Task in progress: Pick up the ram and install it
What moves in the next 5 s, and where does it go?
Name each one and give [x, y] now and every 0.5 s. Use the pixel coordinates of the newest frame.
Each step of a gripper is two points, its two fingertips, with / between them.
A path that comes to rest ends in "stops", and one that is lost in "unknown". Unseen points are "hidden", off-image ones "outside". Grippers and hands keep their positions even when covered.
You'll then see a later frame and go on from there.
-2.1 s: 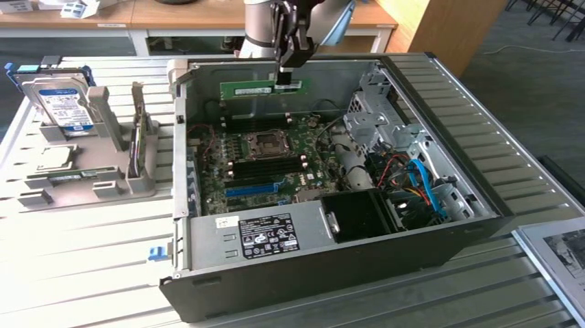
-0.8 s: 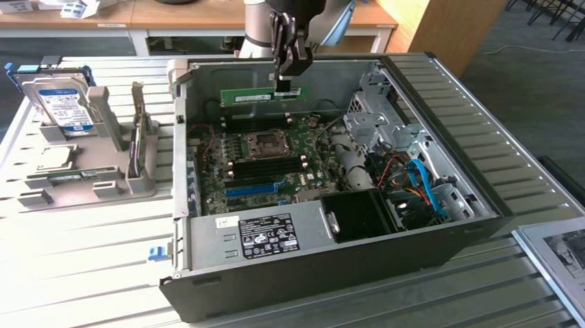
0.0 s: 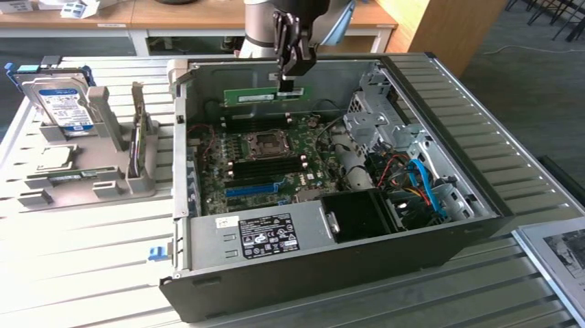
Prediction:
green RAM stick: [267, 96] [268, 96] [270, 96] [271, 96] [271, 96] [271, 97] [271, 99] [271, 101] [271, 104] [271, 108] [271, 113]
black robot gripper: [286, 91]/[285, 88] [287, 91]/[286, 89] [288, 92]/[287, 89] [289, 92]/[288, 89] [290, 92]/[289, 89] [290, 93]/[289, 91] [291, 95]/[290, 92] [290, 97]/[289, 94] [289, 100]/[288, 97] [289, 105]/[288, 102] [288, 109]/[287, 107]

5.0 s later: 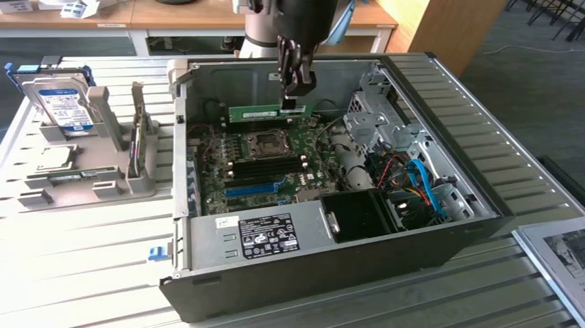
green RAM stick: [271, 113] [270, 117] [270, 121] [270, 125] [270, 129] [270, 133] [270, 137] [270, 141] [270, 144] [270, 149] [270, 151]
black robot gripper: [288, 109]/[287, 107] [287, 113]/[286, 111] [287, 117]/[286, 115] [287, 121]/[286, 119] [286, 125]/[285, 123] [286, 129]/[285, 127] [286, 133]/[285, 131] [285, 137]/[284, 135] [284, 141]/[283, 138] [283, 146]/[282, 143] [283, 148]/[282, 146]

